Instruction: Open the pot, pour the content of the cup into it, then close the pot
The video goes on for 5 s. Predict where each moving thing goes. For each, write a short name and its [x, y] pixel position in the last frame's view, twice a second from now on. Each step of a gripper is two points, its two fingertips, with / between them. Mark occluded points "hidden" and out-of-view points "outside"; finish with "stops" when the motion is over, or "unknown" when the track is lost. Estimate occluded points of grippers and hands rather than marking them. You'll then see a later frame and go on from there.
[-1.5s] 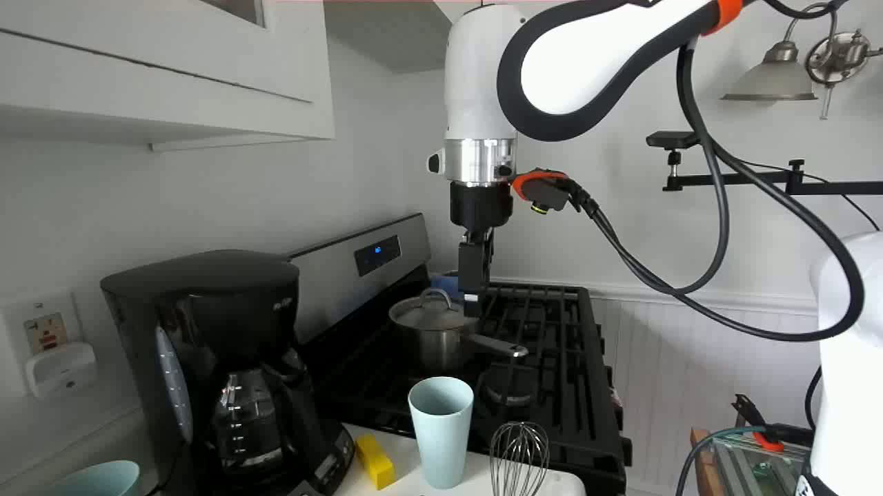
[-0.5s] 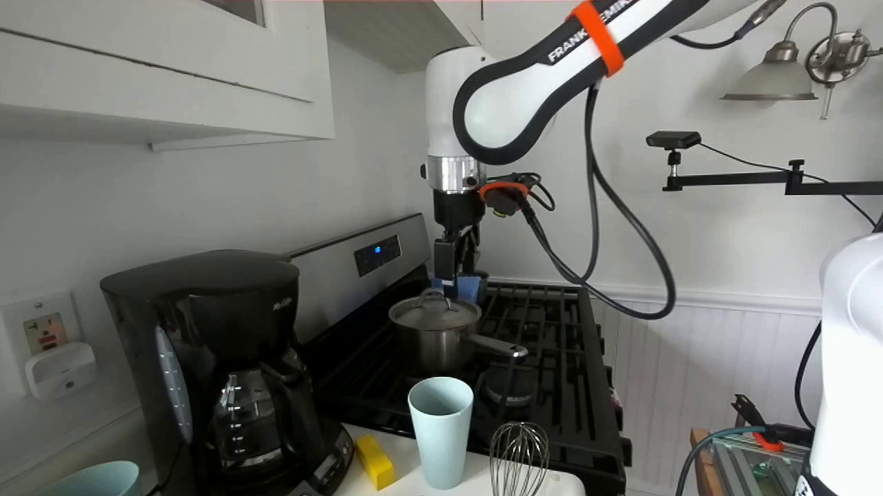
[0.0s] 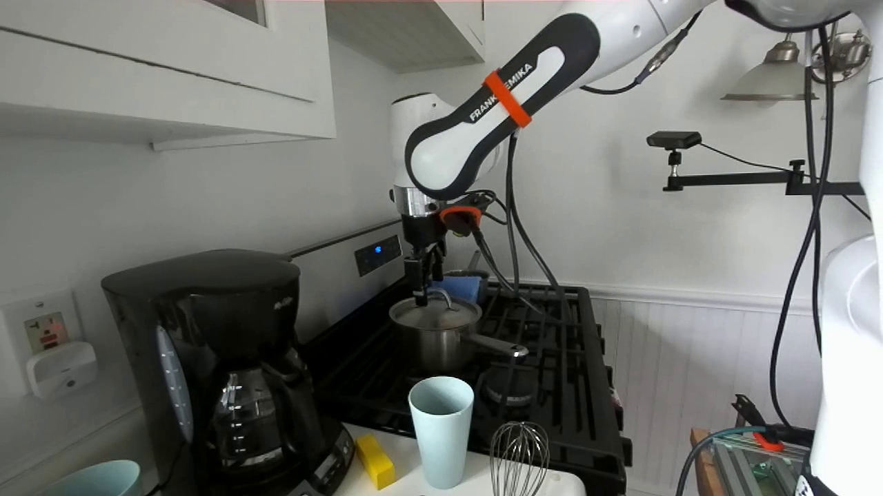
steel pot lid: [435, 310] [435, 310] [435, 310] [436, 308] [439, 304] [453, 297] [472, 289] [490, 280] [495, 282] [513, 283] [524, 292]
gripper: [438, 280]/[423, 303] [428, 274]/[419, 300] [431, 275]/[426, 302] [433, 287]/[430, 300] [436, 292]/[436, 294] [440, 285]/[440, 288] [466, 269]/[465, 272] [493, 270]/[492, 272] [496, 272]/[495, 274] [515, 273]/[513, 275] [528, 282]/[527, 284]

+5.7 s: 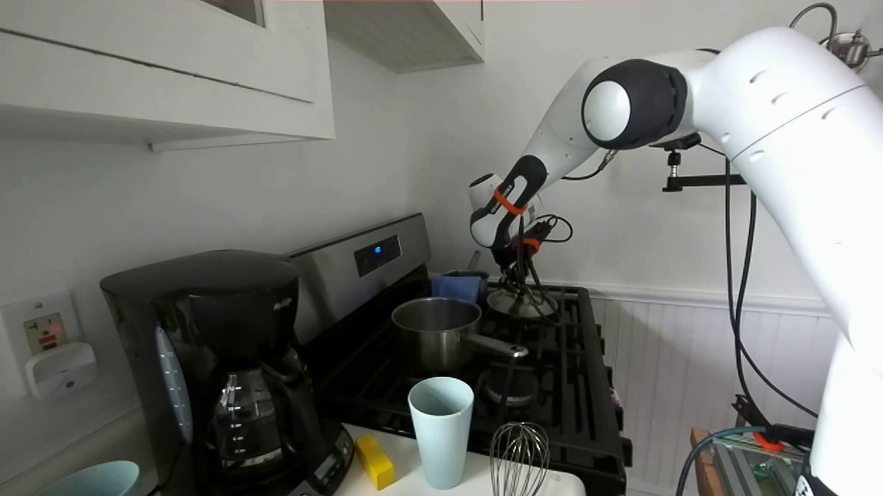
gripper: [523, 294]/[522, 296] [525, 299]/[524, 301] [526, 297]/[523, 302] [527, 287]/[517, 302] [525, 282]/[509, 299] [514, 270]/[495, 282] [516, 266]/[496, 274] [517, 268]/[497, 276] [518, 286]/[505, 293] [507, 307]/[499, 310] [478, 322]/[471, 328]

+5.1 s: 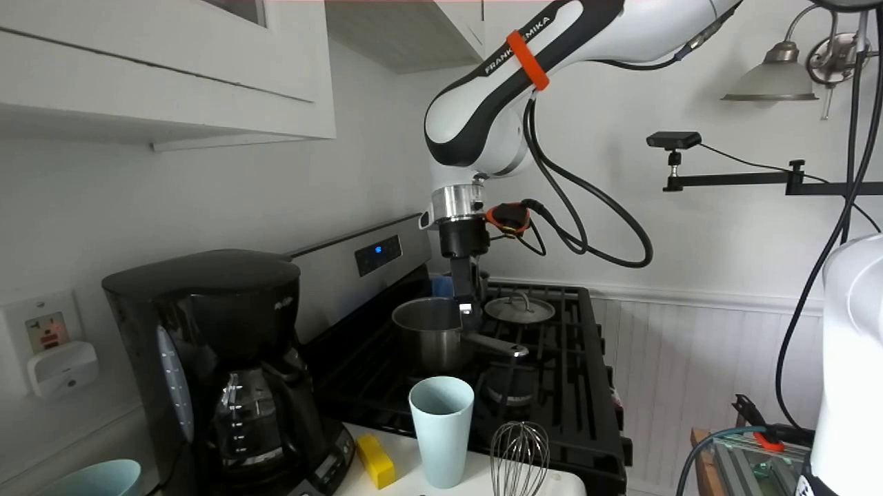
light blue cup: [441, 430] [441, 430] [441, 430] [441, 430] [437, 431] [431, 427] [420, 389] [415, 312] [404, 288] [408, 249] [420, 237]
gripper: [477, 323]/[471, 329] [469, 330]/[465, 335] [442, 351]/[441, 361] [432, 378]/[434, 389] [432, 393]/[433, 396] [431, 391]/[431, 392] [420, 352]/[420, 353] [420, 279]/[420, 279] [404, 261]/[404, 261] [408, 224]/[408, 225] [428, 207]/[428, 208]

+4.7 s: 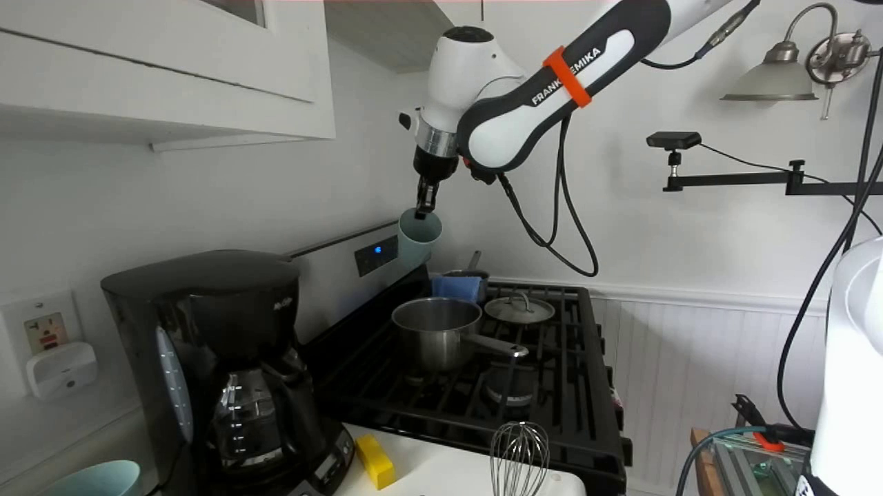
gripper: [418, 216]/[418, 217] [427, 210]/[427, 211] [427, 223]/[426, 224] [425, 220]/[425, 222] [425, 210]/[425, 212] [426, 204]/[425, 205] [426, 200]/[425, 202] [426, 199]/[426, 201] [428, 206]/[427, 208] [432, 224]/[431, 225] [428, 232]/[427, 233]

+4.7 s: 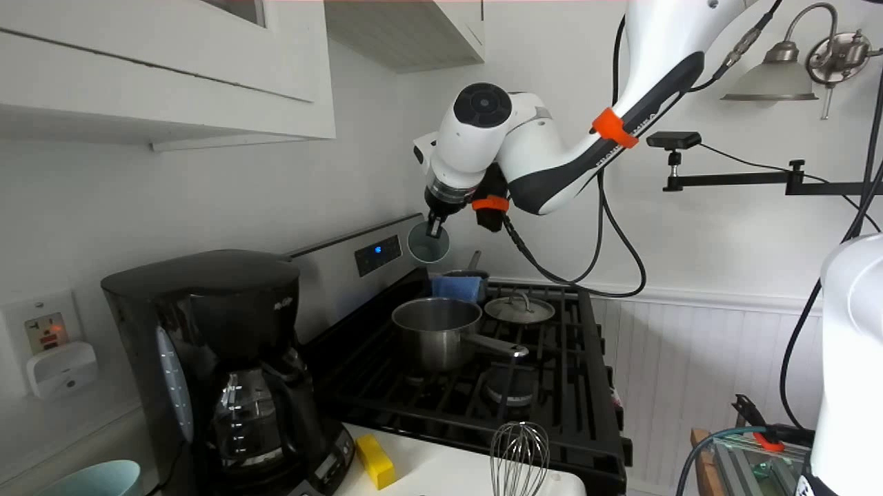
light blue cup: [428, 242] [419, 263] [411, 284] [432, 310] [448, 349] [444, 386] [443, 406] [447, 416] stops
gripper: [430, 226]/[430, 228] [424, 244]/[424, 245] [418, 258]/[417, 259] [438, 278]/[438, 279] [445, 310]/[445, 311] [439, 347]/[439, 348] [440, 369]/[440, 370] [442, 378]/[442, 380] [433, 365]/[436, 380] [427, 297]/[422, 312] [468, 249]/[457, 264]

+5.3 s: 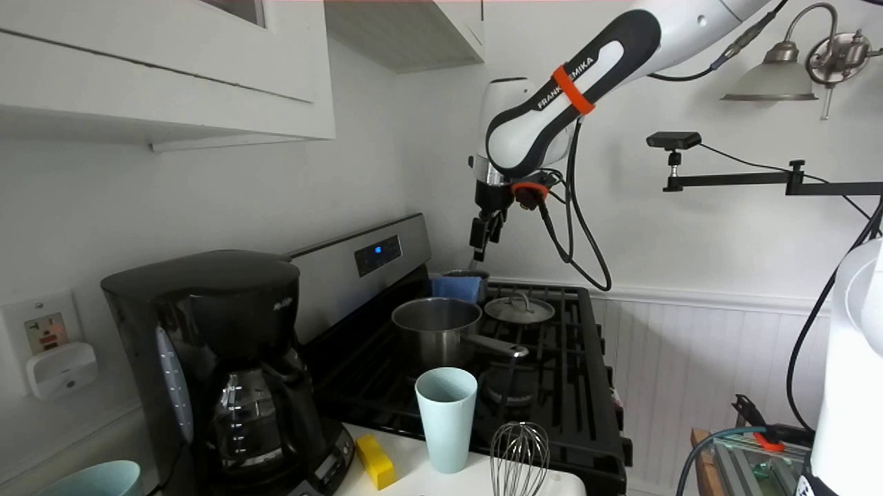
steel pot lid: [519, 307] [519, 307] [519, 307] [519, 307] [519, 307] [519, 307] [518, 307] [516, 307] [515, 303] [510, 295] [496, 287]
gripper: [494, 242]/[479, 259] [513, 250]/[495, 268] [536, 261]/[516, 279] [542, 277]/[520, 291] [540, 289]/[518, 297] [528, 295]/[512, 299] [521, 300]/[513, 303] [518, 302]/[515, 303] [517, 301]/[515, 302] [516, 286]/[514, 287] [508, 267]/[506, 268]

